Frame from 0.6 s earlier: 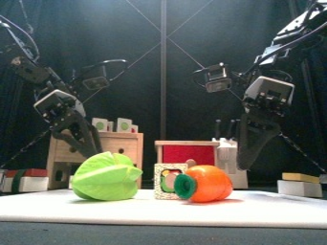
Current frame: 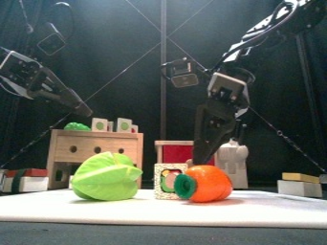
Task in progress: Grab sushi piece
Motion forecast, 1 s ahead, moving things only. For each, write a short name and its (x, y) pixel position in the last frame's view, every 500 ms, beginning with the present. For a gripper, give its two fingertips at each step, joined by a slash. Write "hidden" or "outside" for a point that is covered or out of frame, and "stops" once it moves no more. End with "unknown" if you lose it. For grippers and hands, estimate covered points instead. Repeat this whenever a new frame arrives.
right gripper: (198, 165)/(195, 164) (180, 179)/(177, 176) (174, 190)/(171, 185)

